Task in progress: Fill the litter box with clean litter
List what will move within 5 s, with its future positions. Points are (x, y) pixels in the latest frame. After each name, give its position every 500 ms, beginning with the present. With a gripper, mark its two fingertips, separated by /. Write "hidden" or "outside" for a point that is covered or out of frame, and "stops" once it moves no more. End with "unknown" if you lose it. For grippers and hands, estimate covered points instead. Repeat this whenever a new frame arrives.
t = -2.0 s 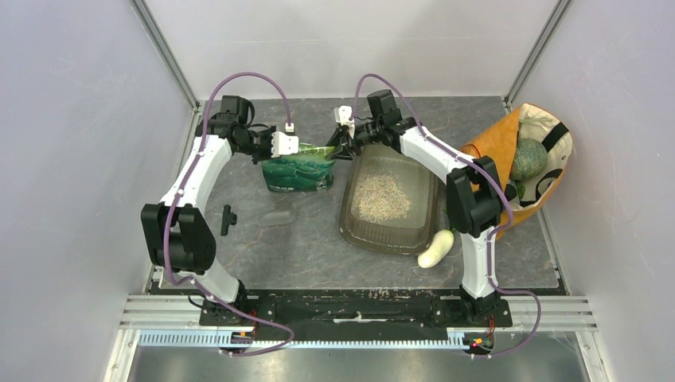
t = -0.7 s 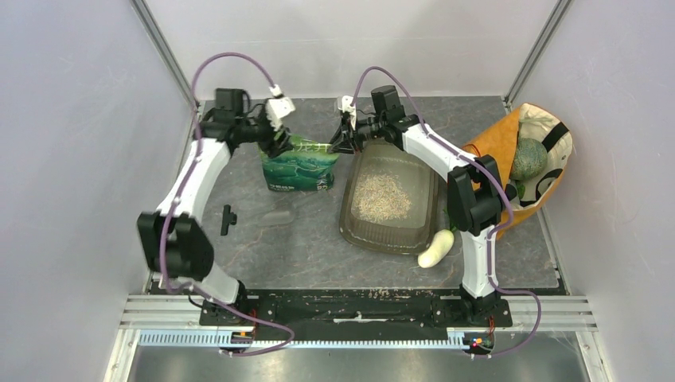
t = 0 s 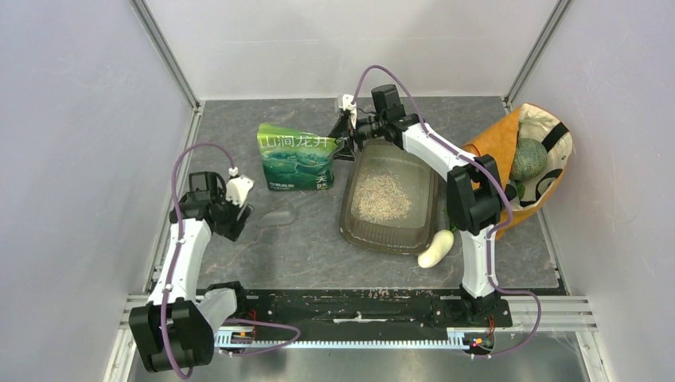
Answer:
green litter bag: (297, 158) (297, 157) (297, 156) (297, 157) (297, 159) (297, 163) (298, 174) (295, 175) (292, 167) (292, 161) (293, 159)
black bag clip: (227, 219) (227, 219) (224, 218) (224, 211) (255, 193) (299, 196) (303, 213) (301, 214) (301, 214) (302, 212) (302, 209)
robot's left gripper: (218, 220)/(238, 231) (215, 215)/(233, 224) (216, 215)/(232, 223) (222, 210)/(222, 210) (233, 178)/(233, 178) (299, 198)/(299, 198) (296, 214)/(296, 214) stops
robot's right gripper: (328, 158)/(328, 139) (327, 157)/(327, 136) (325, 155)/(325, 134) (324, 151)/(325, 134) (324, 143)/(324, 143) (325, 147)/(325, 147) (325, 172)/(325, 172) (322, 177)/(321, 168) (320, 175)/(319, 156) (316, 157)/(318, 138) (316, 148)/(321, 132)

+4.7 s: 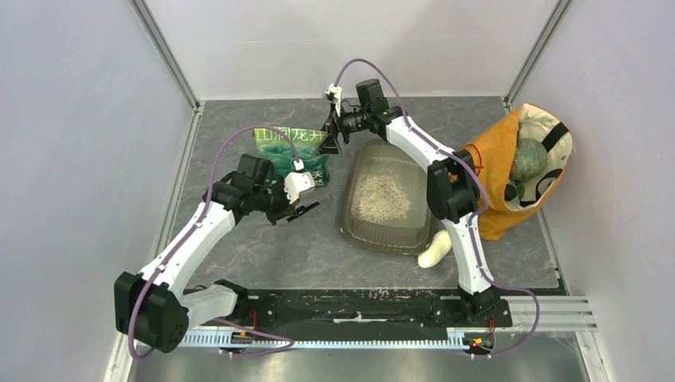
black bag clip: (302, 211) (303, 207) (313, 175) (329, 125) (331, 111) (331, 120) (326, 146) (318, 182) (311, 207) (312, 217) (315, 200)
robot's left gripper: (295, 212)/(295, 212) (296, 208)/(296, 208) (308, 177)/(308, 177) (322, 129)/(322, 129) (326, 121)/(326, 121) (294, 129)/(306, 136) (281, 127)/(299, 148) (284, 147)/(292, 174) (305, 185)/(303, 202) (306, 204)/(306, 204) (305, 189)/(305, 189)
robot's right gripper: (315, 152)/(319, 136) (316, 143)/(321, 128) (356, 115)/(360, 103) (341, 137)/(347, 131) (329, 131)/(329, 129) (332, 143)/(332, 143) (335, 164)/(335, 164) (329, 206)/(329, 206) (324, 225)/(324, 225) (319, 226)/(319, 227) (342, 166)/(345, 147)

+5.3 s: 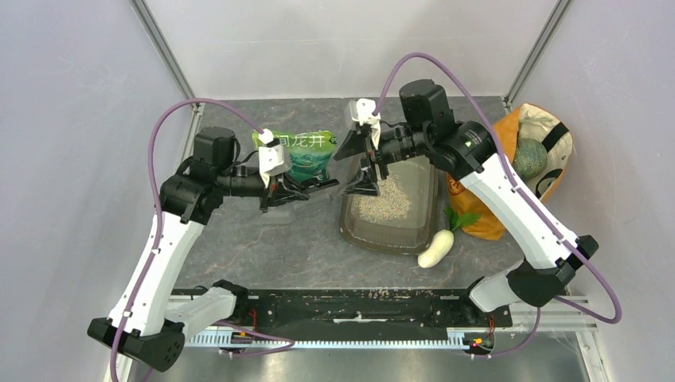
black bag clip: (320, 187) (322, 185) (315, 181) (307, 130) (300, 110) (298, 110) (301, 116) (306, 125) (314, 137) (315, 139) (320, 134)
robot's left gripper: (309, 194)/(309, 194) (310, 195)/(310, 195) (303, 178)/(308, 191) (268, 127)/(273, 131) (274, 110)/(276, 113) (284, 105)/(285, 107) (289, 104)/(289, 105) (293, 113)/(293, 113) (302, 124)/(302, 124) (304, 125)/(304, 125) (287, 116)/(292, 123)
robot's right gripper: (338, 189)/(335, 157) (330, 192)/(328, 175) (328, 178)/(328, 178) (326, 136)/(326, 136) (316, 121)/(316, 121) (313, 120)/(313, 120) (313, 124)/(313, 124) (318, 129)/(322, 122) (318, 126)/(319, 118) (318, 129)/(318, 125) (326, 124)/(326, 124)

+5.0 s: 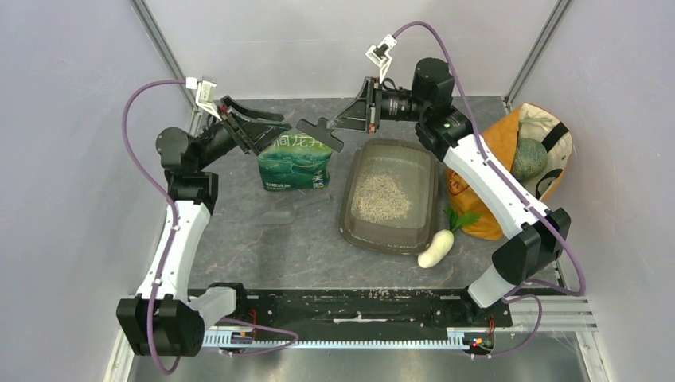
black bag clip: (321, 134) (342, 123) (347, 121) (339, 126) (327, 139) (318, 148) stops
robot's left gripper: (284, 115)/(290, 123) (270, 117)/(279, 135) (275, 118)/(279, 134) (280, 140)/(280, 145) (283, 149)/(283, 149) stops
robot's right gripper: (328, 123)/(328, 123) (351, 106)/(351, 106) (349, 114)/(349, 114) (341, 119)/(341, 119) (326, 134)/(326, 134) (318, 141)/(318, 141) (317, 141)/(317, 141) (318, 135)/(318, 135) (318, 136)/(318, 136) stops

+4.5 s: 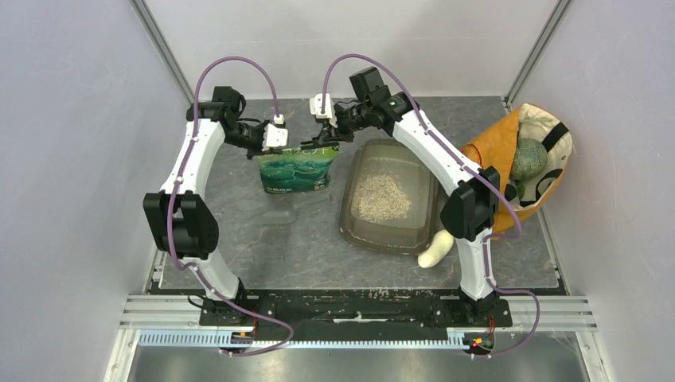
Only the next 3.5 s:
robot's left gripper: (283, 153)/(283, 153) (283, 153)/(283, 153) (282, 153)/(282, 153) (282, 153)/(282, 153) (282, 153)/(282, 153) (282, 146)/(281, 156) (265, 101)/(277, 127) (212, 112)/(241, 118)
robot's right gripper: (319, 138)/(319, 138) (317, 141)/(317, 141) (318, 142)/(318, 142) (321, 143)/(321, 143) (322, 152)/(320, 138) (320, 151)/(320, 125) (332, 120)/(342, 94) (409, 107)/(436, 99)

